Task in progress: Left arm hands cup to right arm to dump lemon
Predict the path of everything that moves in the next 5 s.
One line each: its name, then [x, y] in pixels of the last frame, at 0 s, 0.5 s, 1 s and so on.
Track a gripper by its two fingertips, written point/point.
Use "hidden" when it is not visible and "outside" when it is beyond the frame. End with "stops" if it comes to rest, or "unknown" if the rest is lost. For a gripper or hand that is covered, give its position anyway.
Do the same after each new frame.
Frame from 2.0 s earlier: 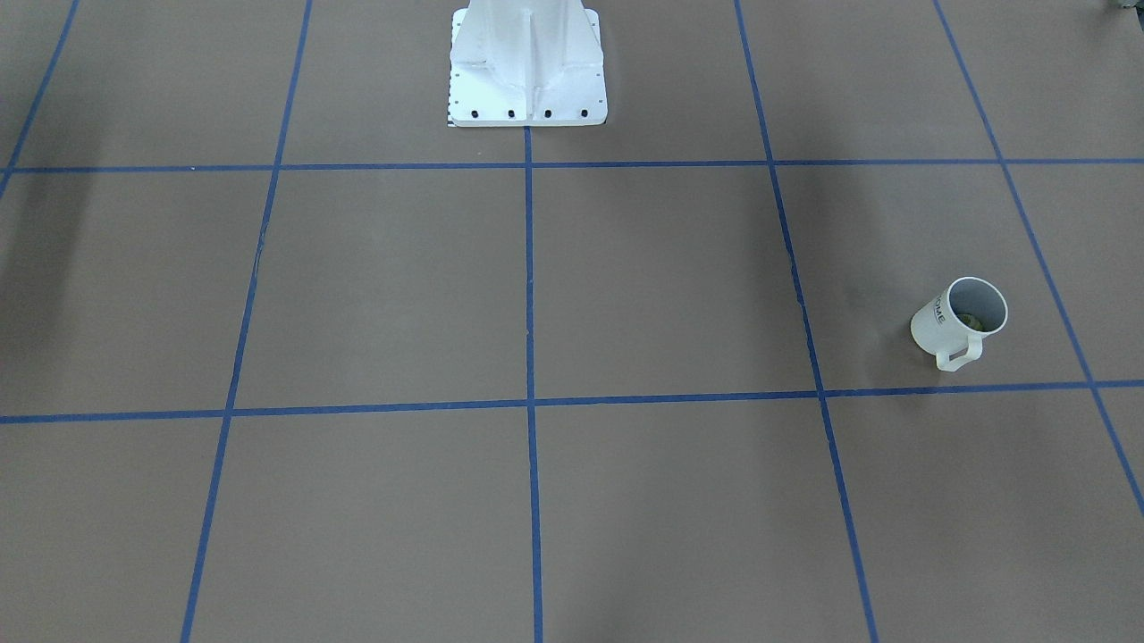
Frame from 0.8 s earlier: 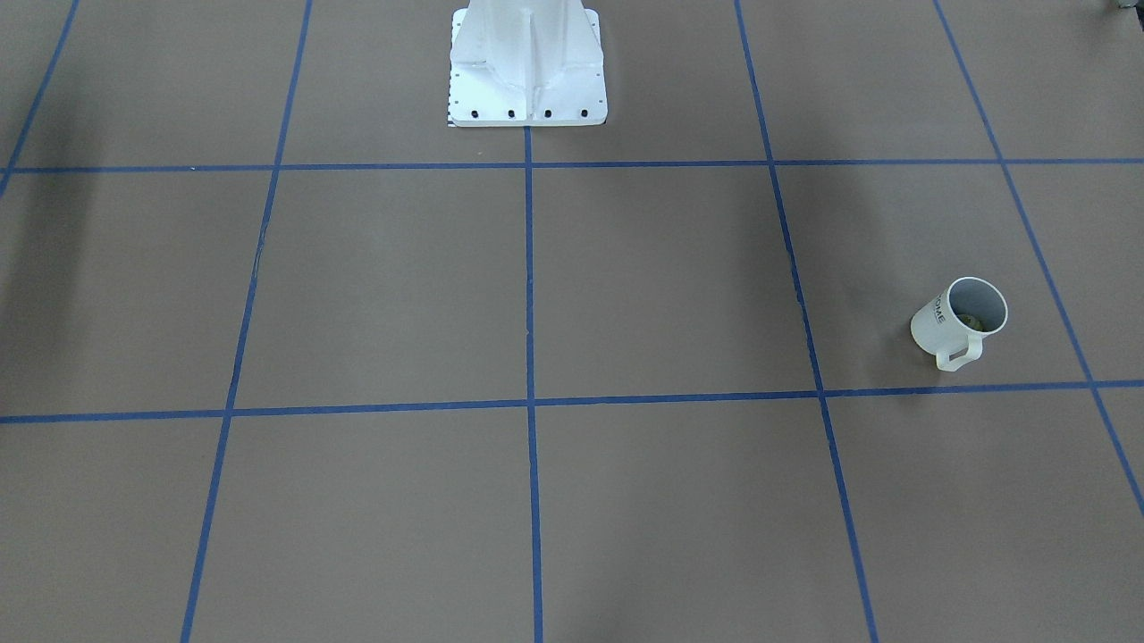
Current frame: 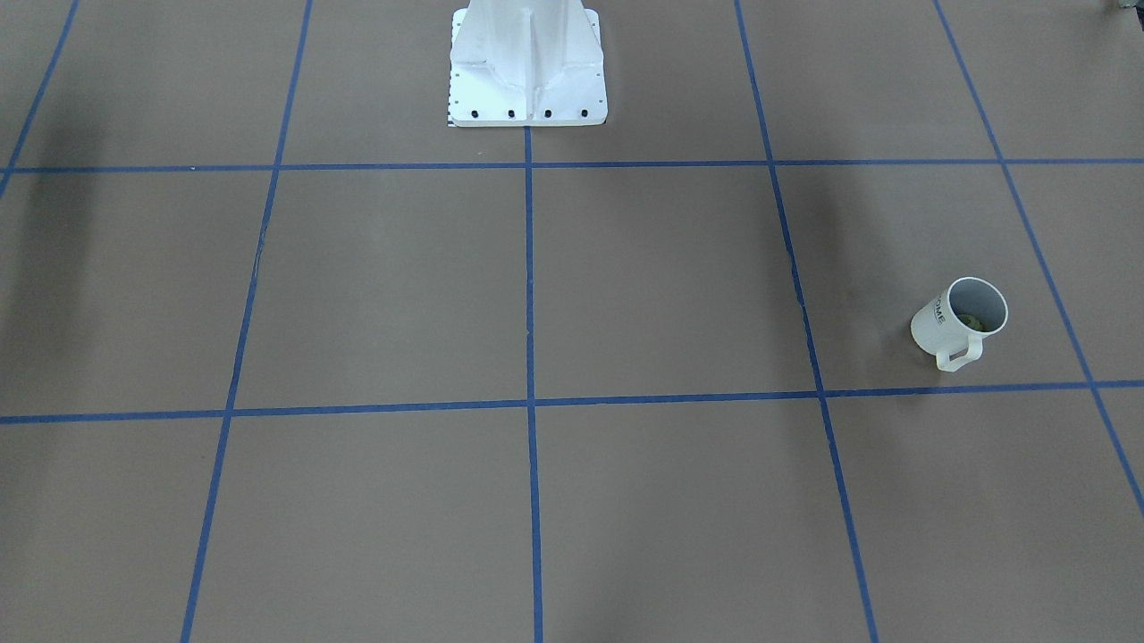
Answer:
white mug: [958, 323] [958, 323] [958, 323] [958, 323] [955, 316] [950, 313] [917, 321] [835, 344] [754, 368] [676, 382] [617, 366]
robot's left gripper: outside/[1132, 262] [1079, 293]/[1017, 278] [1052, 298]/[994, 290] [1024, 302]/[977, 296] [990, 305]/[980, 304] [987, 304]/[984, 304] [976, 308]/[974, 307] [919, 332]/[918, 333] [813, 348]/[812, 350] [703, 341]/[702, 343] [627, 321]/[626, 323]
robot's right gripper: outside outside outside outside outside outside outside [57, 342]/outside [274, 357]/[175, 408] [439, 339]/[360, 385] [509, 313]/[446, 351]

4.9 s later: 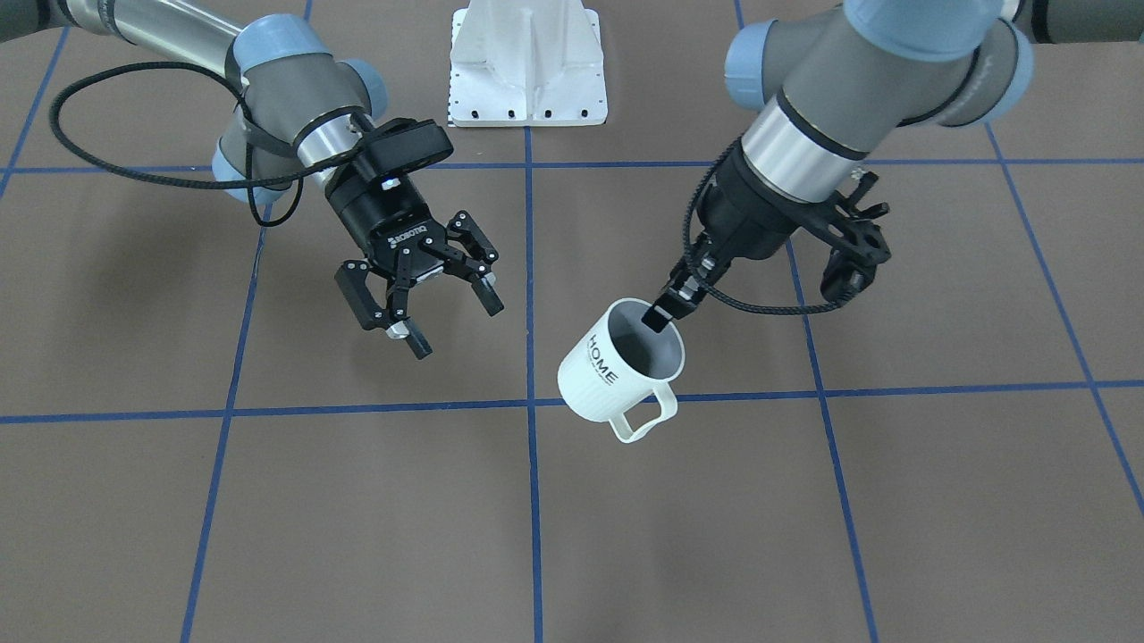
white mug: [620, 368] [591, 353] [561, 339] [535, 326] [529, 319] [522, 313] [515, 307] [513, 304] [510, 300] [508, 294] [478, 308]
robot's left gripper: [637, 323]/[635, 325] [587, 308]/[586, 310] [570, 295]/[569, 297] [564, 288]/[562, 290] [558, 282]/[556, 284] [545, 274]/[544, 276] [542, 271]/[541, 272] [540, 266]/[539, 268] [536, 259]/[534, 261] [533, 251]/[529, 253] [593, 233]/[541, 257]
robot's right gripper: [504, 315]/[439, 354] [531, 302]/[473, 335] [531, 301]/[473, 333] [528, 303]/[470, 334] [525, 305]/[466, 336] [525, 304]/[467, 336] [524, 306]/[465, 336] [522, 307]/[462, 337] [523, 306]/[463, 336] [525, 306]/[470, 334] [521, 308]/[462, 338]

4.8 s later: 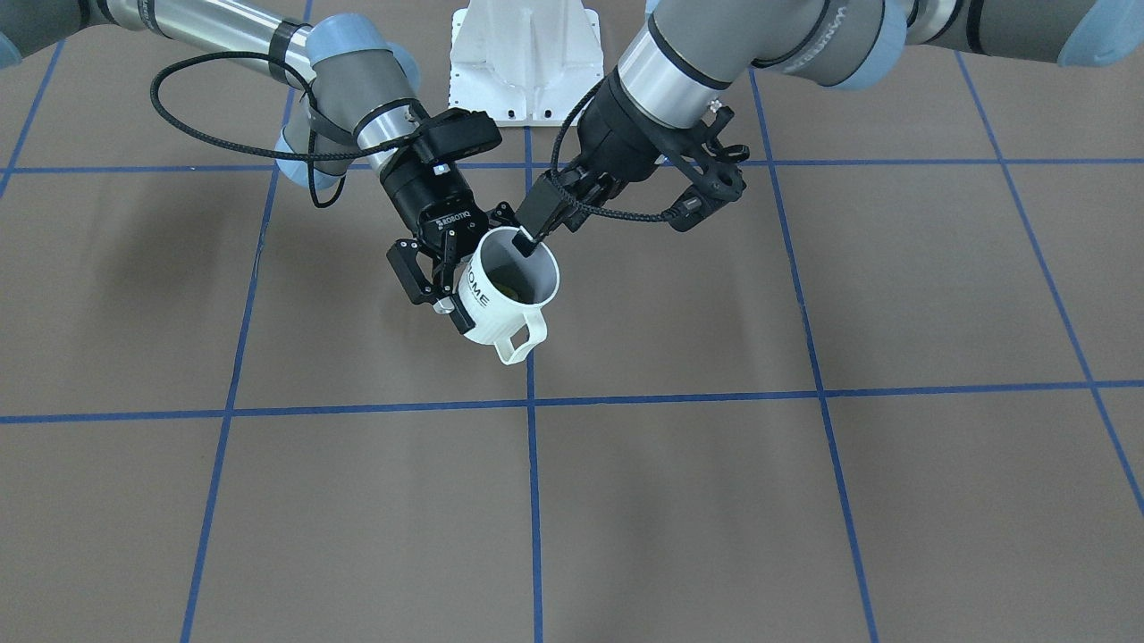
white mug: [506, 291] [435, 333] [365, 375] [229, 360] hidden hidden hidden hidden hidden hidden hidden
yellow-green lemon slices: [504, 295] [436, 334] [368, 374] [239, 357] hidden hidden hidden hidden hidden hidden hidden
robot's left gripper: [560, 231]/[519, 252] [672, 249]/[616, 269] [827, 287]/[764, 288] [986, 322]/[907, 310] [1099, 323]/[1015, 306] [1124, 317]/[1039, 298] stops
robot's right gripper: [525, 305]/[469, 334] [495, 333]/[430, 364] [420, 387]/[339, 419] [297, 365]/[206, 397] [136, 315]/[45, 343] outside outside outside outside outside outside

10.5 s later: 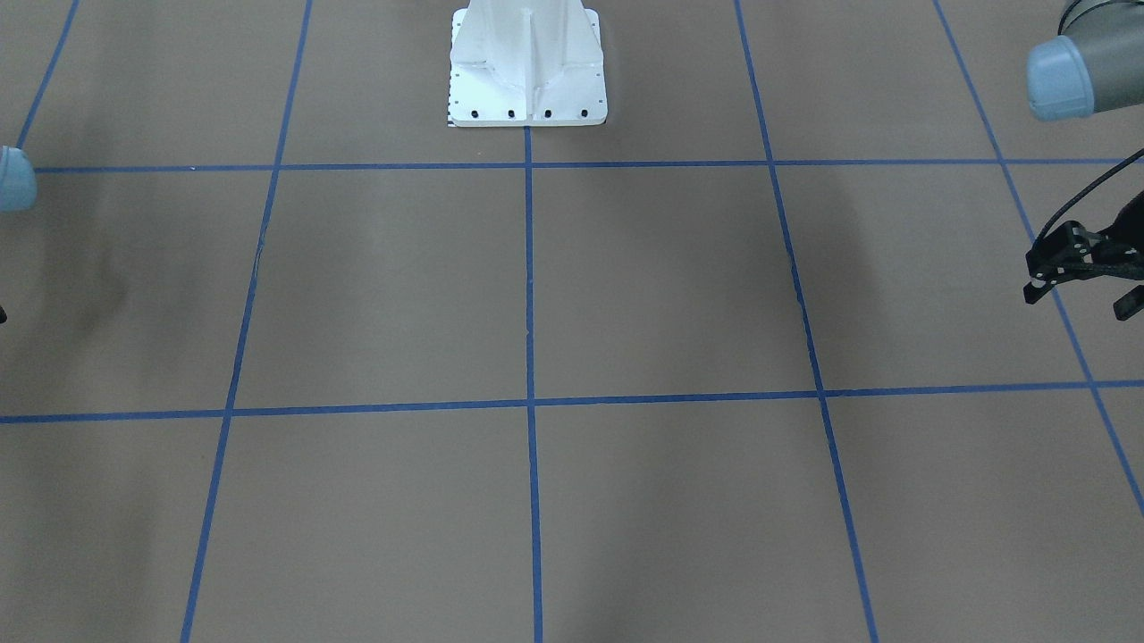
white mug: hidden hidden [241, 427] [343, 403] [427, 378] [475, 361] [490, 354] [499, 349] [501, 347] stops
robot's left gripper: [1111, 315]/[1028, 299] [1092, 319]/[1009, 306] [957, 325]/[879, 319] [776, 296]/[700, 292] [658, 312]/[584, 314] [621, 314]/[547, 320] [601, 312]/[528, 319] [578, 312]/[516, 315] [557, 318]/[522, 319] [557, 326]/[523, 327] [552, 327]/[528, 328]
robot's right gripper: outside [85, 436]/outside [284, 446]/[194, 476] [403, 421]/[322, 439] [479, 400]/[404, 409] [491, 387]/[421, 391] [510, 376]/[444, 381] [515, 373]/[449, 378] [516, 371]/[450, 377] stops

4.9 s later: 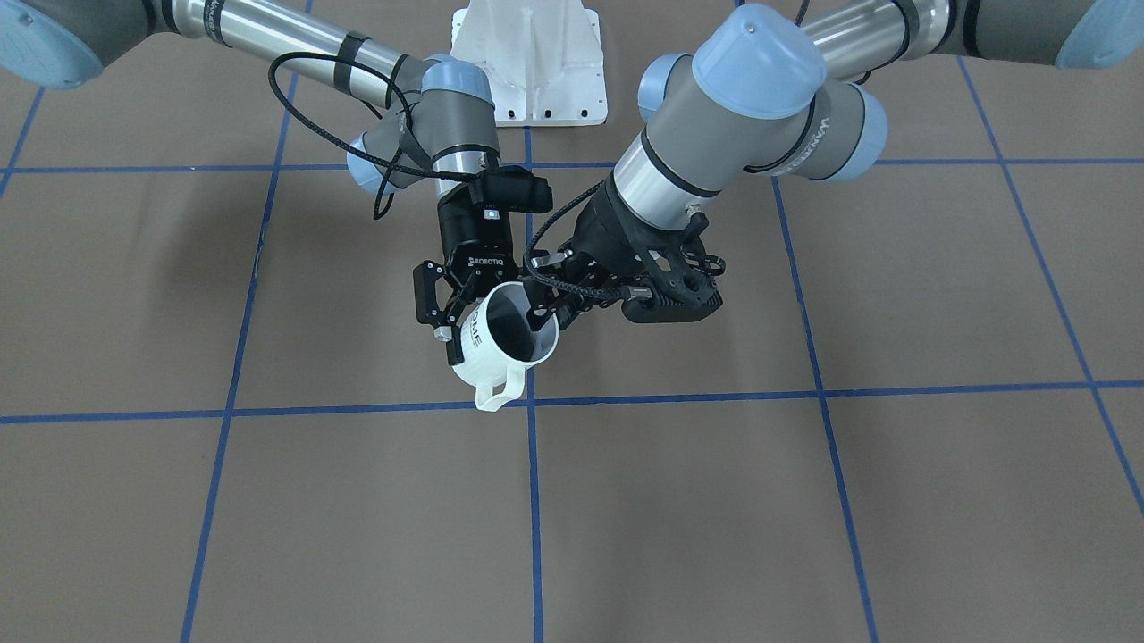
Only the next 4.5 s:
white mug: [504, 341] [504, 340] [504, 338] [503, 338] [503, 339] [505, 341] [512, 345] [518, 349] [585, 362] [683, 380]
robot's left gripper: [552, 327]/[528, 328] [551, 327]/[529, 328] [548, 328]/[533, 329] [543, 330]/[541, 330] [544, 331]/[541, 331] [544, 331]/[541, 331] [547, 333]/[544, 333] [559, 339]/[556, 339] [620, 361]/[617, 362] [707, 373]/[705, 373]
robot's right gripper: [520, 365]/[455, 370] [520, 365]/[455, 371] [520, 362]/[454, 368] [524, 353]/[450, 359] [532, 321]/[460, 327] [523, 271]/[452, 276] [517, 238]/[439, 247] [464, 298]/[373, 313] [359, 397]/[251, 420] [247, 433]/[131, 456]

